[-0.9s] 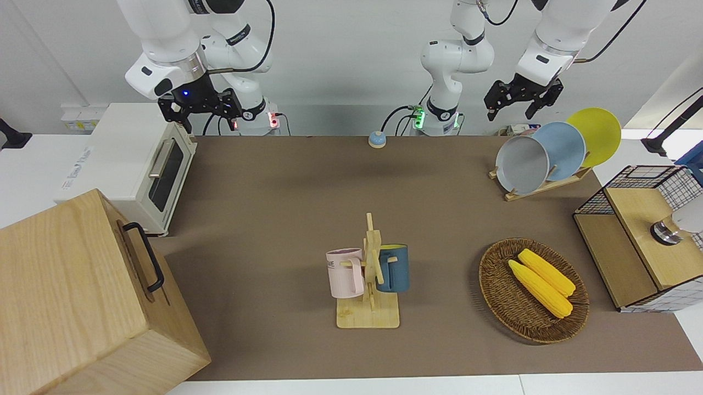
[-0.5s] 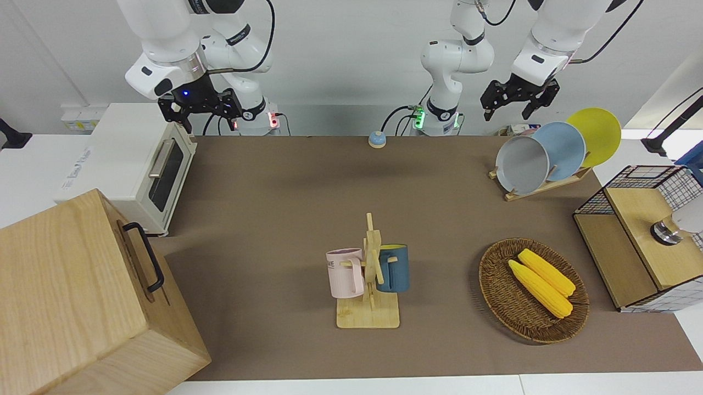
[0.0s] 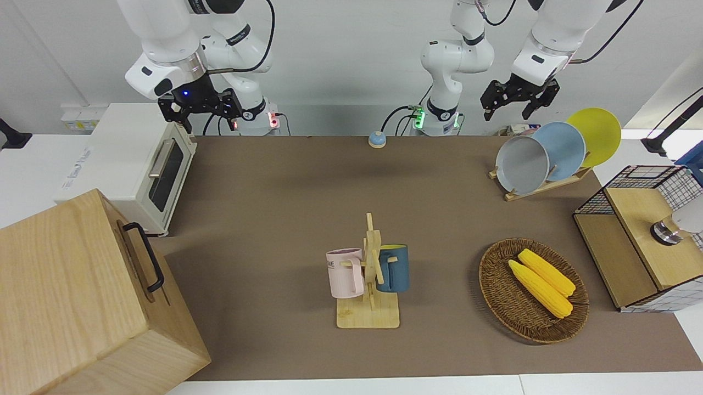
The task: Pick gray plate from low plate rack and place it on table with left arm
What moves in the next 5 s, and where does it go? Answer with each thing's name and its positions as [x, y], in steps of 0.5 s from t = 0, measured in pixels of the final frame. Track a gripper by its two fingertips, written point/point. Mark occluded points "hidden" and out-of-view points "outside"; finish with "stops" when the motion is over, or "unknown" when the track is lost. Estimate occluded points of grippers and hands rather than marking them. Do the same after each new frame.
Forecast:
robot's left gripper: [488, 119]/[523, 117] [503, 120]/[538, 117] [533, 119]/[567, 115] [531, 134]/[562, 130] [528, 148]/[556, 145] [521, 154]/[548, 151] [526, 155]/[545, 152] [532, 155]/[536, 154] [532, 155]/[536, 155] [534, 153]/[538, 153] [545, 134]/[549, 134]

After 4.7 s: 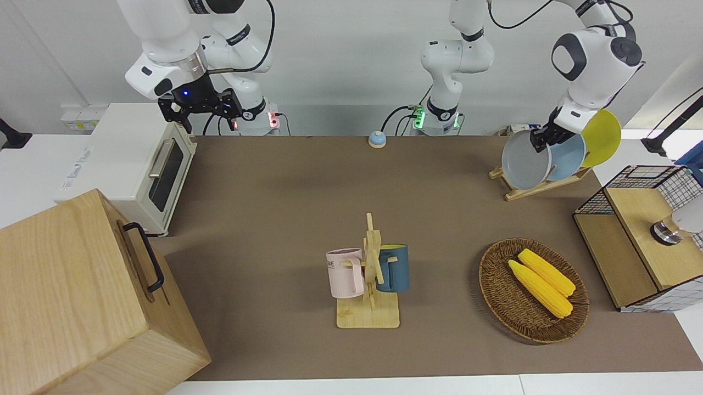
gray plate: [526, 159] [518, 148] [510, 137] [501, 131] [486, 142] [472, 154] [460, 169] [454, 176] [450, 181] [452, 188] [460, 195]
robot's left gripper: [537, 149]/[541, 148] [549, 125]/[552, 125] [547, 112]/[551, 111] [503, 117]/[507, 116] [491, 128]/[494, 127] [482, 143]/[486, 143] [469, 159]/[472, 159] [461, 169]/[465, 168] [456, 173]/[461, 172] [448, 174]/[473, 168] [462, 168]/[491, 160]

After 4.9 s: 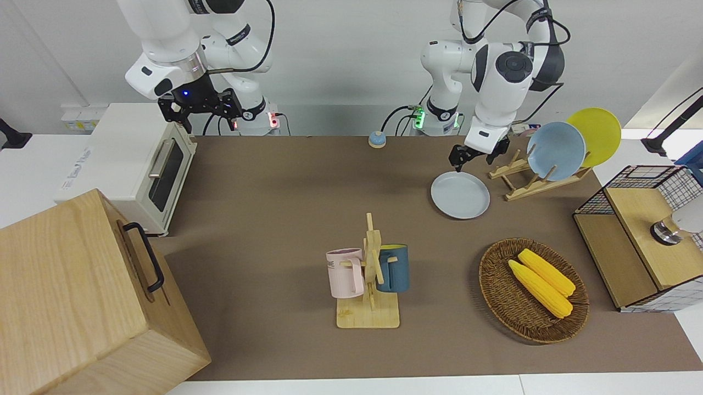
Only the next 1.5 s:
robot's left gripper: [458, 171]/[487, 163] [471, 155]/[502, 148] [486, 137]/[519, 132] [487, 144]/[520, 140]

